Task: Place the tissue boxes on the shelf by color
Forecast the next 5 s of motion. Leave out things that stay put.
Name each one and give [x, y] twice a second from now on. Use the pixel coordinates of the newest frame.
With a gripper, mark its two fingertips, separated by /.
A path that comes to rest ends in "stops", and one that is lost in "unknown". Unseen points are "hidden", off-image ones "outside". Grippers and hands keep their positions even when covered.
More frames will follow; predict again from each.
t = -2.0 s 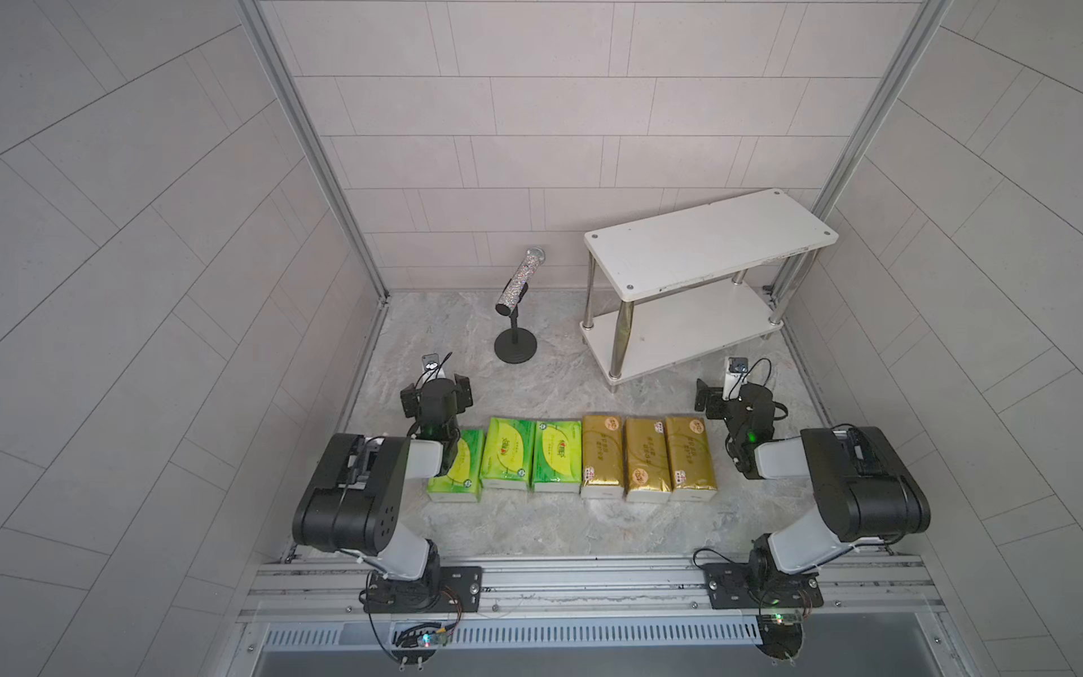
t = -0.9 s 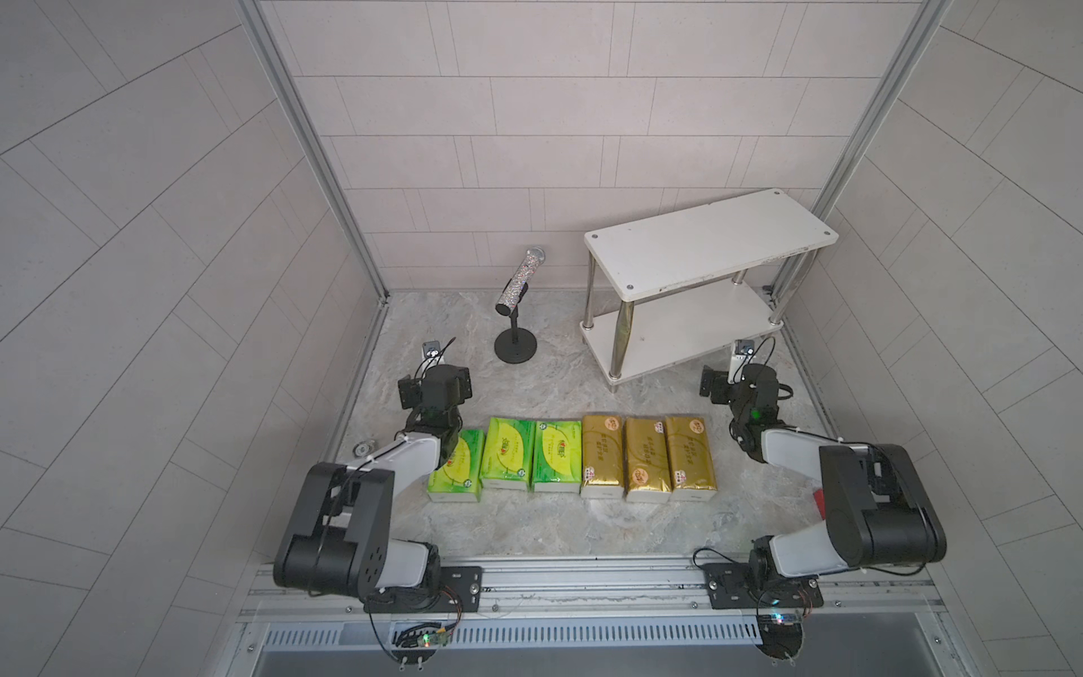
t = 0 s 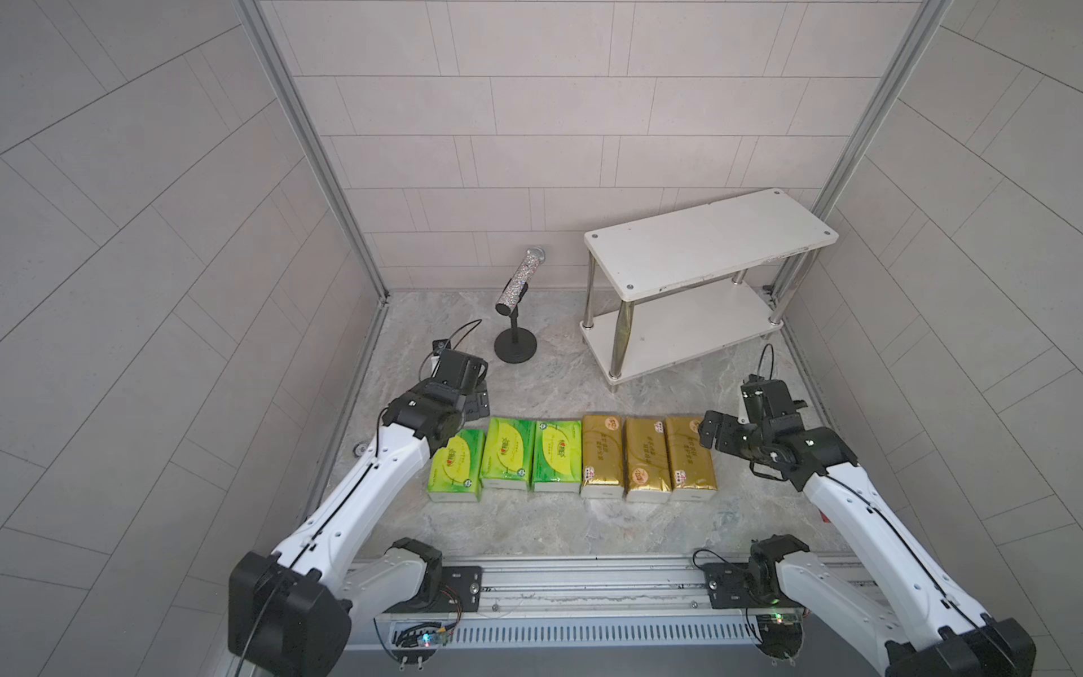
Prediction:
gold tissue pack: [689, 455] [689, 455] [689, 455] [689, 455] [692, 451] [689, 430] stops
left gripper: [437, 418]/[484, 411] [426, 435]/[472, 428] [425, 449]/[470, 441] [425, 452]/[470, 443] [425, 451]/[471, 443] [426, 448]/[472, 439] stops
right gripper: [706, 435]/[756, 447] [690, 469]/[741, 474] [683, 473]/[732, 474] [674, 468]/[720, 469] [680, 467]/[715, 465] [676, 442]/[713, 440] [681, 446]/[723, 446] [679, 449]/[723, 450] [674, 447]/[718, 447] stops

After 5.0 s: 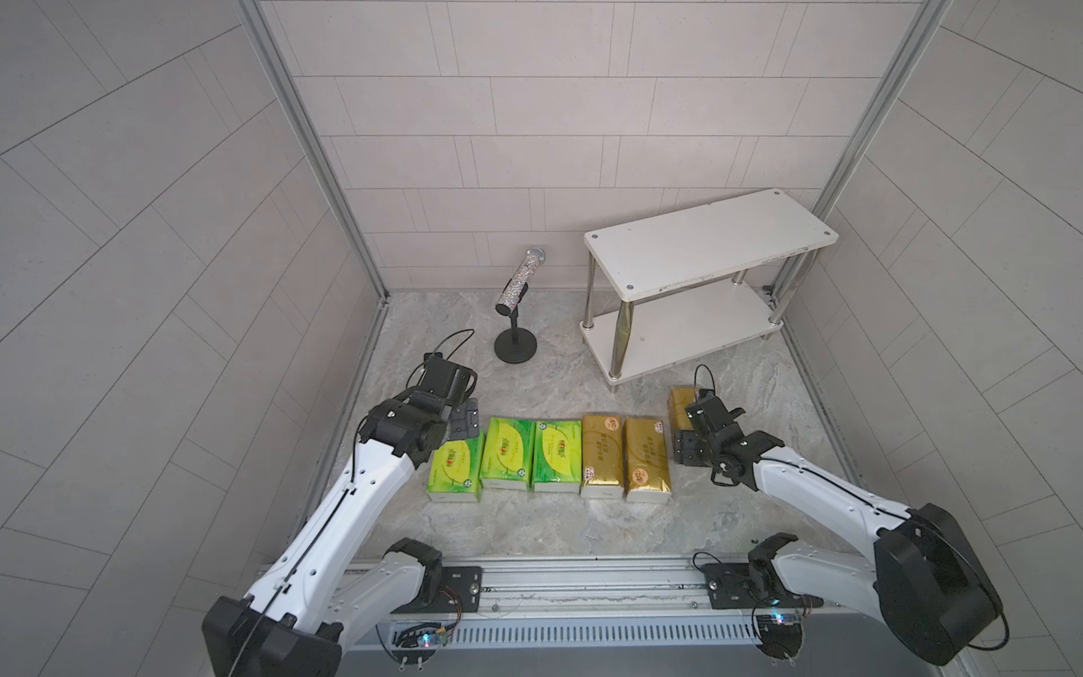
gold tissue pack: [692, 425] [711, 413] [716, 391] [694, 376] [673, 362] [652, 347] [643, 337] [635, 334] stops
right gripper: [677, 447]/[712, 447] [696, 437]/[731, 438] [702, 415]/[738, 416] [684, 398]/[718, 396] [665, 382]/[697, 376] [646, 366]/[677, 355] [641, 355]/[671, 346] [634, 351]/[663, 340] stops

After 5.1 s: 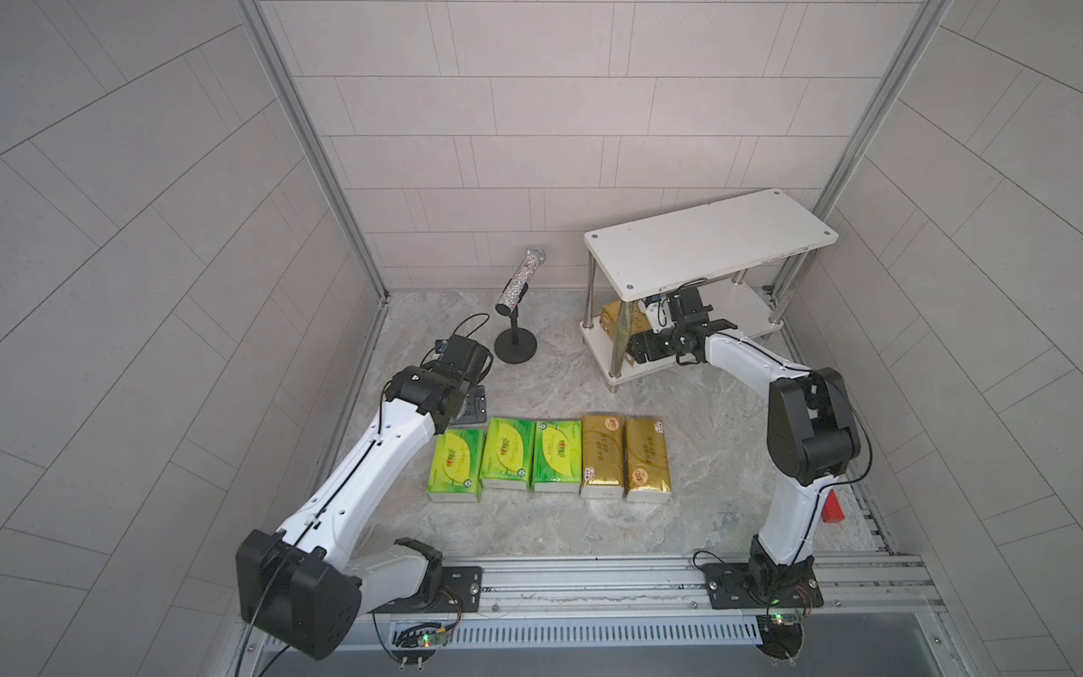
gold tissue pack: [646, 459] [646, 459] [646, 459] [646, 459] [646, 459] [646, 459] [646, 459] [647, 458] [652, 453] [666, 440] [674, 432]
right gripper: [630, 347]/[660, 335] [634, 345]/[665, 335] [635, 344]/[669, 333] [646, 343]/[684, 335] [660, 357]/[701, 354] [665, 418]/[710, 422] [653, 472]/[698, 474] [639, 475]/[681, 475] [639, 470]/[673, 470] [653, 448]/[687, 448] [662, 442]/[698, 442]

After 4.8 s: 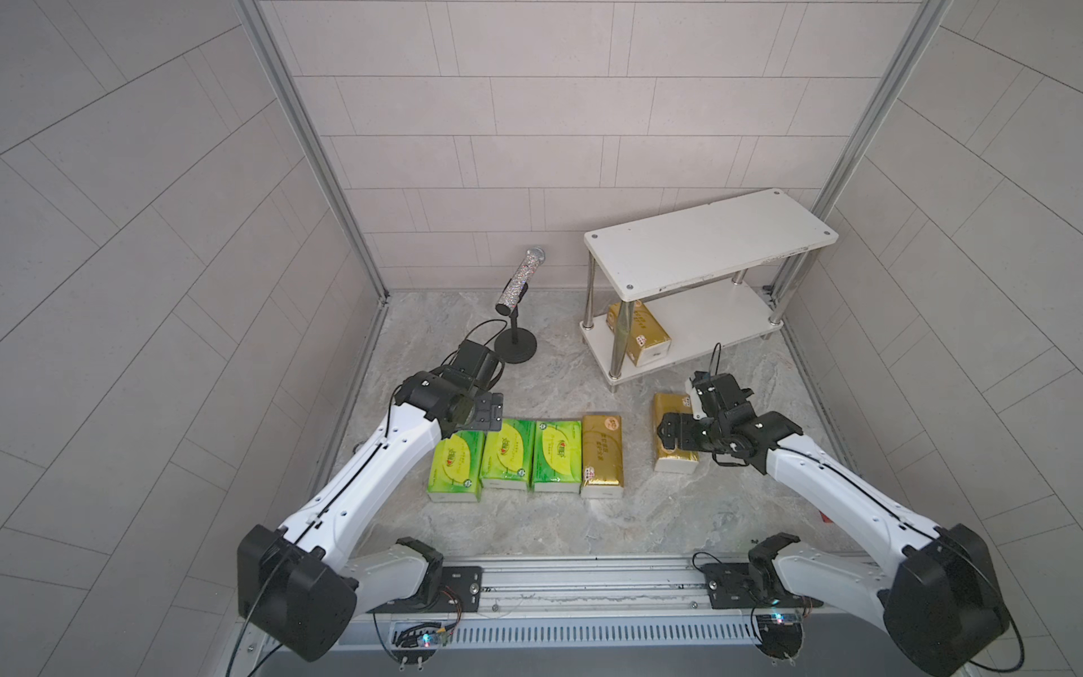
gold tissue pack: [674, 432] [674, 432] [674, 432] [674, 432] [672, 431] [691, 426] [721, 397] [715, 354] [696, 326] [689, 321] [685, 316]
left gripper: [450, 428]/[496, 428] [449, 429]/[495, 429] [448, 430]/[494, 430] [448, 430]/[493, 430] [447, 430]/[492, 430] [446, 430]/[491, 430] [446, 427]/[492, 427] [454, 419]/[499, 421] [457, 414]/[501, 417] stops
right gripper: [662, 435]/[696, 435] [663, 452]/[703, 452] [661, 461]/[705, 461] [655, 459]/[698, 460] [653, 456]/[691, 457] [673, 453]/[709, 455] [705, 416]/[740, 421] [704, 366]/[737, 365] [690, 338]/[721, 331] [686, 336]/[715, 326] [682, 332]/[711, 321]

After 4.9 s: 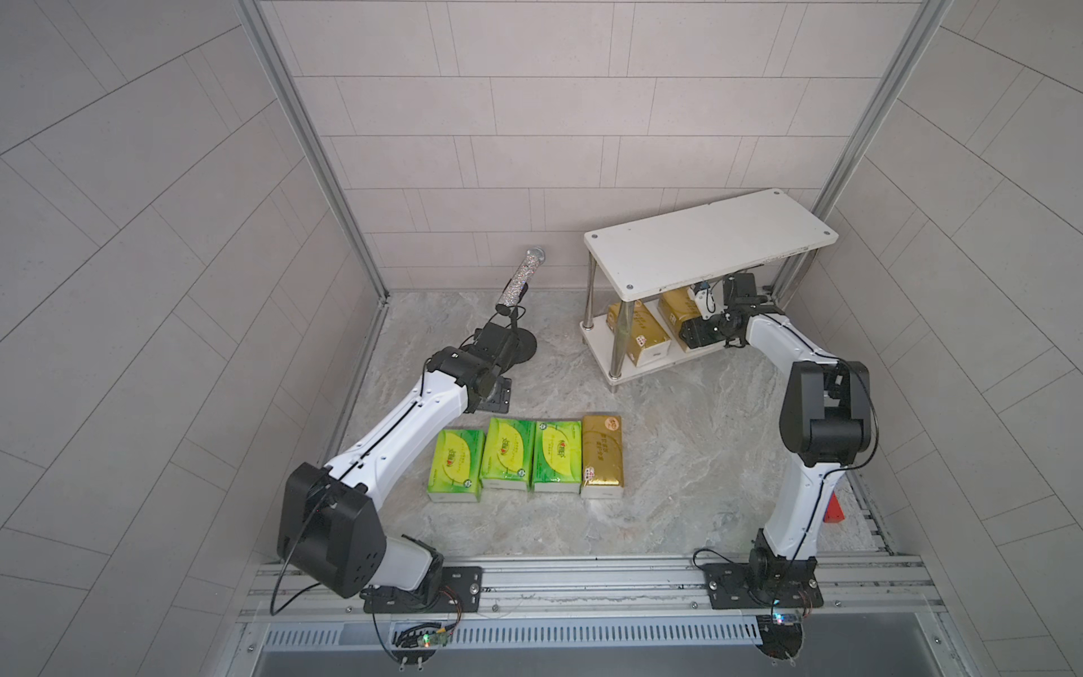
right gripper: [682, 332]/[711, 322] [682, 330]/[711, 320] [682, 329]/[711, 318] [682, 328]/[711, 318] [682, 329]/[711, 319] [682, 331]/[712, 320] [682, 332]/[716, 320] [686, 331]/[721, 320] [694, 331]/[731, 324] [694, 366]/[736, 367] [663, 418]/[708, 422]

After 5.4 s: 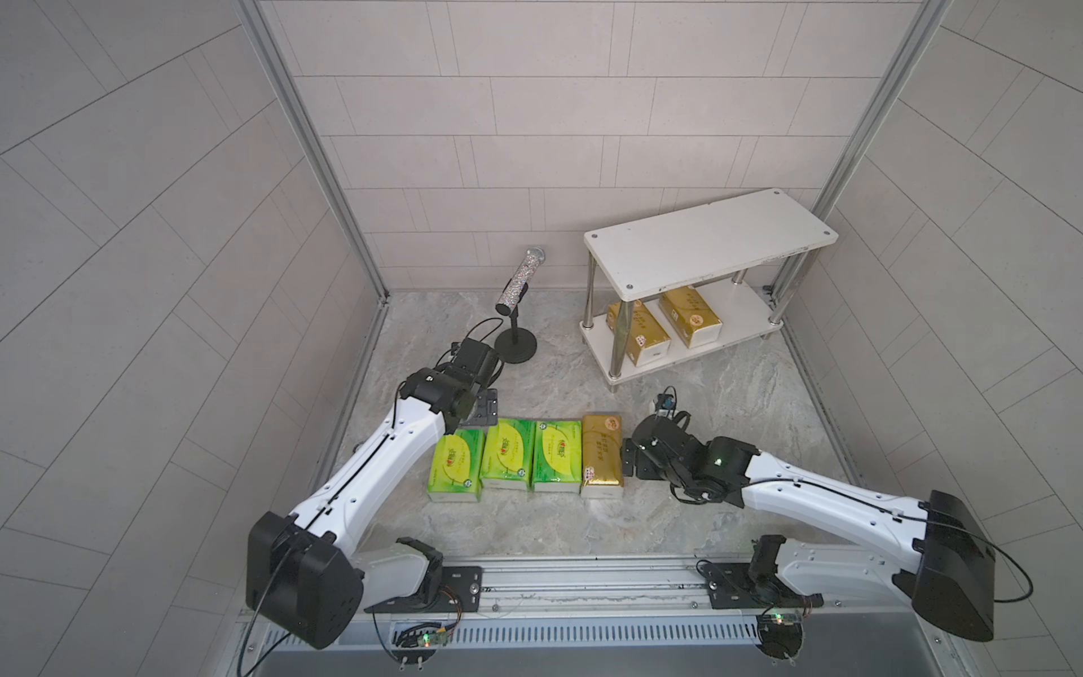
gold tissue pack: [602, 455] [602, 455] [608, 454] [634, 443] [645, 437] [645, 437] [645, 437] [645, 437] [650, 438] [694, 426] [760, 408]
right gripper: [626, 460]/[672, 464] [604, 460]/[645, 462] [593, 458]/[628, 458] [620, 441]/[655, 436] [639, 454]/[678, 445] [641, 468]/[683, 461] [635, 471]/[677, 464] [633, 471]/[674, 464] [640, 471]/[674, 464] [680, 457]/[714, 454] [736, 428]/[770, 437]

